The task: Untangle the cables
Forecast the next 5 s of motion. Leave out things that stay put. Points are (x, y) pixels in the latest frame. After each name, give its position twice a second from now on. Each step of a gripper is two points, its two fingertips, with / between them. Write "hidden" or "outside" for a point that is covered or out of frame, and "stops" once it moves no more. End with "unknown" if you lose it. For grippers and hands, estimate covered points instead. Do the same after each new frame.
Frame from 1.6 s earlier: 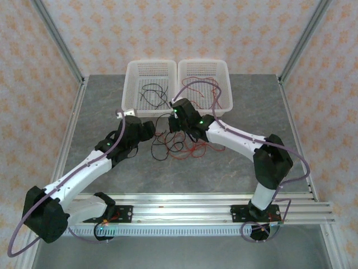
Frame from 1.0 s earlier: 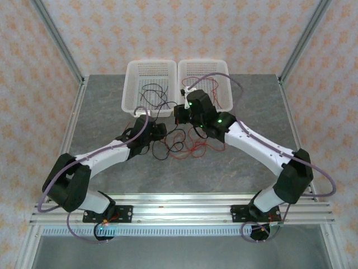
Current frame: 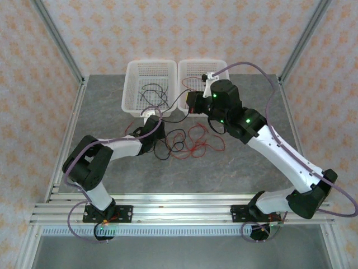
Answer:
black cable: (169, 109) (167, 95) (165, 87) (162, 89) (158, 91) stops
robot's left gripper: (156, 127)/(157, 126) (153, 125)/(155, 125) (142, 125)/(153, 122) (139, 139)/(150, 136) (133, 137)/(144, 133) (131, 138)/(142, 134) (125, 142)/(136, 135) (118, 148)/(129, 140) (119, 147)/(128, 140) (120, 139)/(129, 133) (124, 133)/(126, 133)
robot's right gripper: (188, 95)/(188, 95) (191, 83)/(192, 83) (175, 59)/(175, 59) (164, 48)/(164, 48) (160, 74)/(160, 74) (161, 86)/(164, 86) (159, 88)/(168, 87) (159, 89)/(169, 88) (179, 104)/(189, 102) (191, 111)/(202, 109) (198, 114)/(208, 112)

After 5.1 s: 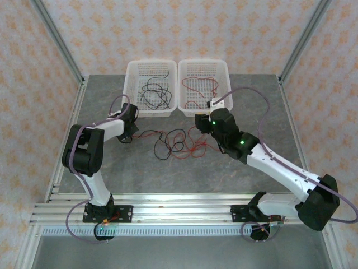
black cable: (176, 141) (176, 141) (176, 141) (176, 141) (176, 142) (178, 143) (186, 148) stops
red cable: (168, 141) (168, 140) (168, 138) (167, 137) (167, 136) (168, 133) (157, 129) (163, 107) (156, 87) (161, 71) (165, 62)
red cable: (194, 140) (194, 140) (194, 140) (194, 140) (194, 140) (195, 141) (202, 145) stops
red cable: (208, 146) (208, 146) (208, 146) (208, 146) (208, 146) (208, 146) (214, 149) stops
robot's left gripper: (125, 133)/(125, 133) (122, 129)/(122, 129) (126, 116)/(126, 116) (131, 119)/(131, 119) (139, 121)/(139, 121) (142, 107)/(142, 107) (131, 85)/(131, 85) (134, 57)/(134, 57) (129, 30)/(129, 30) (138, 16)/(138, 16) outside
robot's right gripper: (199, 114)/(209, 113) (201, 115)/(211, 115) (193, 126)/(201, 129) (176, 136)/(184, 138) (171, 141)/(179, 141) (178, 151)/(183, 150) (188, 153)/(195, 153) (189, 146)/(196, 146) (196, 137)/(204, 138) (199, 143)/(206, 145) (209, 143)/(216, 145)

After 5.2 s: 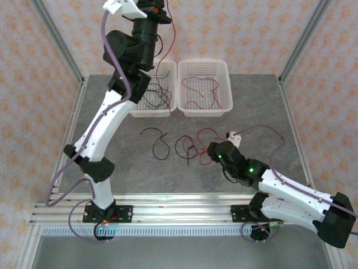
red cable: (166, 59) (180, 51) (193, 69) (203, 84) (202, 91) (201, 94) stops
robot's left gripper: outside outside (188, 31)/(188, 31) (209, 59)/(209, 59) (206, 72)/(206, 72) (193, 86)/(202, 85) (192, 75)/(208, 75) (186, 65)/(204, 65) (140, 84)/(162, 82) (135, 102)/(155, 99) (132, 106)/(150, 103)
robot's right gripper: (212, 145)/(219, 147) (216, 145)/(223, 147) (218, 149)/(225, 152) (218, 151)/(225, 154) (217, 152)/(225, 155) (216, 154)/(224, 156) (215, 153)/(222, 155) (213, 153)/(221, 156) (200, 146)/(208, 148) (199, 143)/(205, 143) (201, 143)/(201, 143)

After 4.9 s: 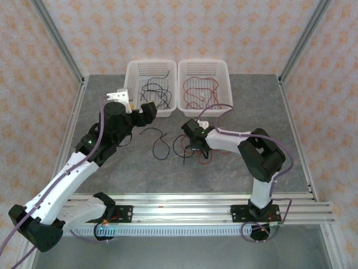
black cable: (183, 148) (181, 147) (183, 146) (188, 145) (187, 145) (182, 144) (169, 145) (163, 146) stops
red cable: (200, 145) (200, 143) (200, 140) (198, 136) (196, 133) (197, 126) (209, 101) (212, 83) (208, 74) (201, 83) (199, 94)
red cable: (214, 149) (215, 150) (213, 151) (208, 153) (203, 153) (198, 152) (187, 146) (181, 144) stops
robot's left gripper: (133, 105)/(152, 103) (134, 113)/(145, 111) (156, 124)/(167, 124) (173, 128)/(186, 134) (180, 121)/(193, 125) (188, 122)/(197, 124) (179, 132)/(186, 133) (174, 132)/(185, 134) (152, 121)/(170, 123) (143, 132)/(161, 134) (141, 131)/(158, 131)
robot's right gripper: (201, 143)/(202, 143) (201, 131)/(201, 131) (200, 124)/(200, 124) (201, 114)/(201, 114) (199, 113)/(199, 113) (201, 104)/(201, 104) (223, 80)/(223, 80) (232, 58)/(232, 58) (221, 41)/(221, 41) (206, 51)/(207, 51) (203, 76)/(203, 76)

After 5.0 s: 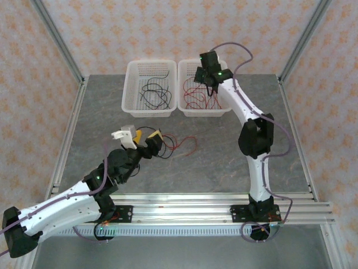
black cable: (154, 140) (154, 140) (154, 140) (154, 140) (154, 140) (154, 140) (154, 140) (154, 139) (154, 136) (154, 133) (155, 121)
robot's left gripper: (141, 131)/(158, 131) (137, 130)/(157, 129) (133, 133)/(151, 129) (134, 137)/(150, 133) (136, 147)/(149, 144) (141, 149)/(151, 146) (143, 147)/(152, 145) (146, 145)/(146, 145) (148, 131)/(148, 131) (149, 131)/(149, 131) (145, 125)/(145, 125)
robot's right gripper: (203, 75)/(203, 75) (202, 99)/(202, 99) (198, 96)/(205, 97) (200, 88)/(213, 90) (198, 99)/(213, 100) (209, 117)/(222, 121) (211, 122)/(224, 126) (209, 124)/(221, 128) (177, 138)/(188, 140) (157, 140)/(167, 141) (161, 148)/(168, 149)

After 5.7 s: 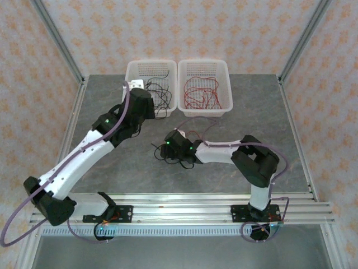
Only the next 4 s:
robot's left gripper: (144, 100)/(144, 100) (144, 79)/(144, 79) (150, 78)/(150, 78) (150, 93)/(151, 93) (146, 87)/(157, 86) (141, 78)/(154, 76) (133, 102)/(148, 100) (133, 124)/(146, 122) (145, 136)/(156, 135)
robot's right gripper: (164, 151)/(175, 152) (167, 145)/(179, 146) (180, 147)/(192, 149) (182, 147)/(194, 149) (183, 149)/(195, 151) (184, 153)/(196, 155) (187, 147)/(198, 149) (197, 145)/(208, 147) (204, 145)/(206, 146)

